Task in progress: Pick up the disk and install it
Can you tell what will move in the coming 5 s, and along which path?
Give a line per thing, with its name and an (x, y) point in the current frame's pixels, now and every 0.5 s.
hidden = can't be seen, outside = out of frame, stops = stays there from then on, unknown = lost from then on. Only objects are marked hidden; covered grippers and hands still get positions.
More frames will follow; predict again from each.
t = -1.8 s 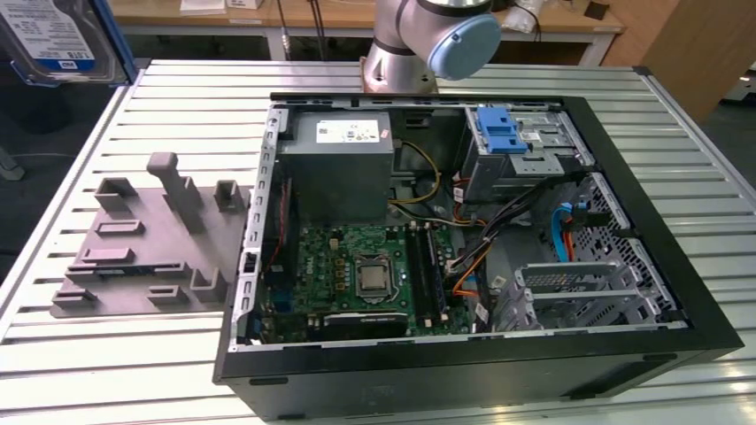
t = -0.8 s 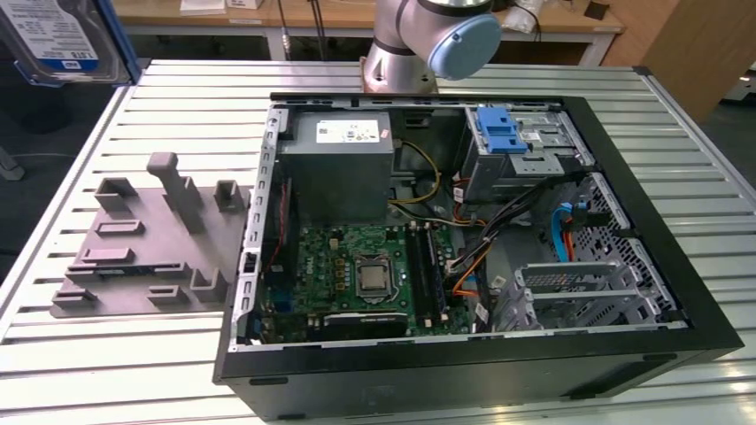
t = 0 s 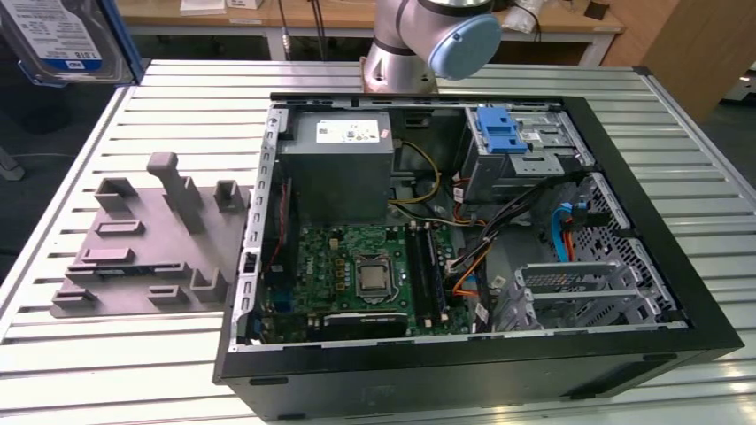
hard disk in blue caddy: (63, 27) (65, 28) (67, 28) (70, 29) (72, 29) (75, 30) (77, 31) (79, 31) (81, 32) stops

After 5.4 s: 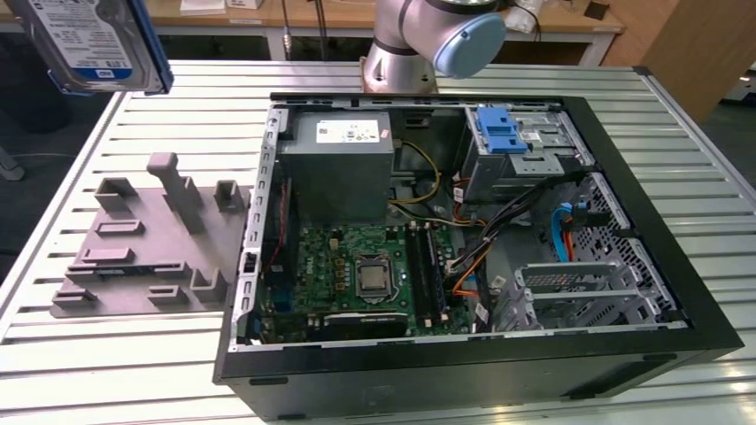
hard disk in blue caddy: (89, 32) (92, 32) (96, 32) (99, 32) (102, 32) (105, 32) stops

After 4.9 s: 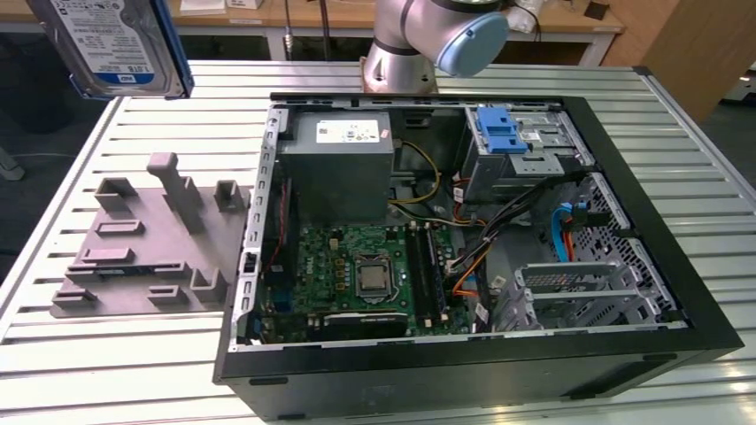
hard disk in blue caddy: (109, 35) (112, 35) (115, 35) (118, 35) (121, 35) (123, 35) (125, 35) (127, 35) (130, 35) stops

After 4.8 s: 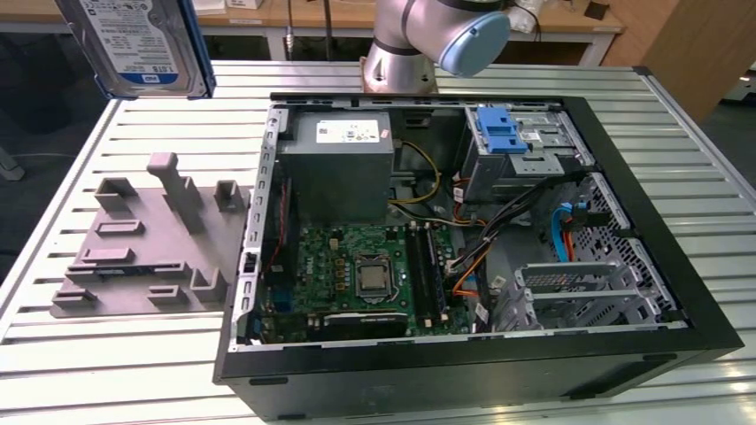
hard disk in blue caddy: (134, 35) (136, 35) (139, 35) (141, 35) (144, 35) (146, 35) (149, 35) (152, 35) (154, 35) stops

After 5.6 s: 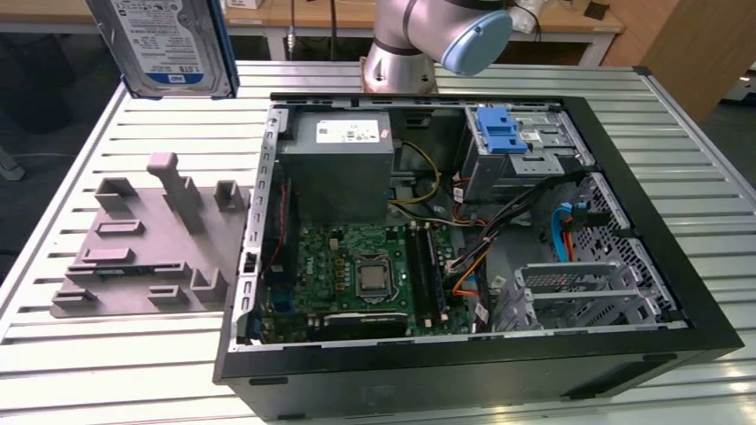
hard disk in blue caddy: (161, 35) (163, 35) (165, 35) (167, 35) (169, 35) (171, 35) (173, 35) (175, 35) (178, 35) stops

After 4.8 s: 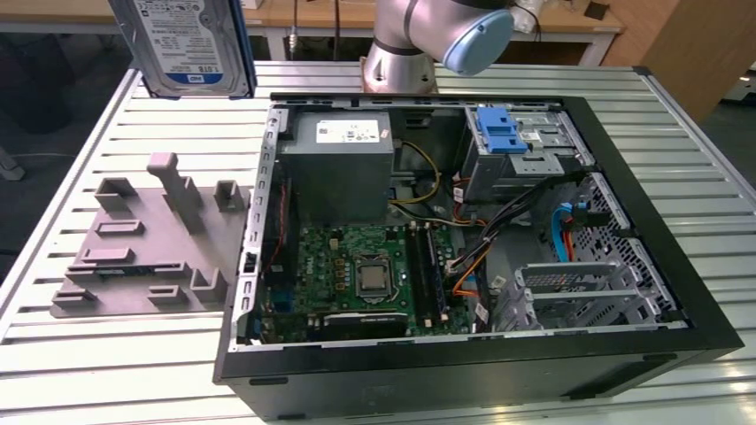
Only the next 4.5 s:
hard disk in blue caddy: (181, 35) (183, 35) (185, 35) (187, 35) (189, 35) (190, 35) (192, 35) (195, 35) stops

